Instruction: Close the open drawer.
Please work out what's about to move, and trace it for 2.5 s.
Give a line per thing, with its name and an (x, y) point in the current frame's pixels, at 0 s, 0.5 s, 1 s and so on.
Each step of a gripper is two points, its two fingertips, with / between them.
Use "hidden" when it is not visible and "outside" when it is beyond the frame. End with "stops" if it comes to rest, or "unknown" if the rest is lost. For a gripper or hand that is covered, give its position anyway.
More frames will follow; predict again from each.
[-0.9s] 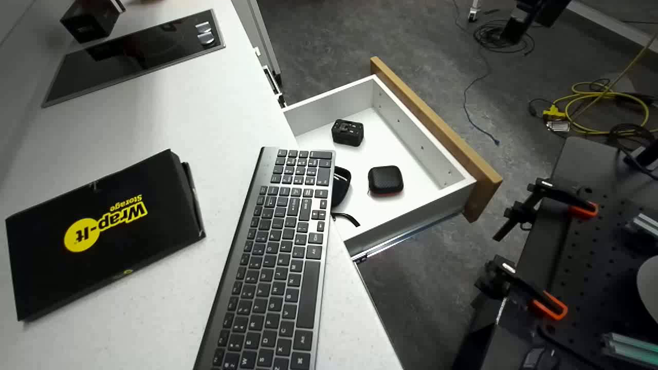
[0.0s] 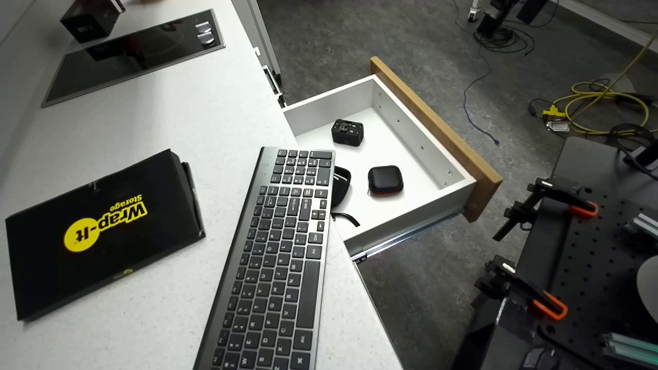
white drawer with wooden front: (387, 160) (387, 160) (387, 160) (387, 160) (387, 160) (366, 169)
small black box-shaped device: (347, 133) (347, 133) (347, 133) (347, 133) (347, 133) (328, 139)
black square case with red trim: (386, 180) (386, 180) (386, 180) (386, 180) (386, 180) (363, 189)
black robot gripper: (479, 38)/(524, 23) (460, 61)/(502, 49) (453, 71)/(494, 60) (452, 83)/(493, 71) (435, 99)/(475, 86) (403, 116)/(437, 118)

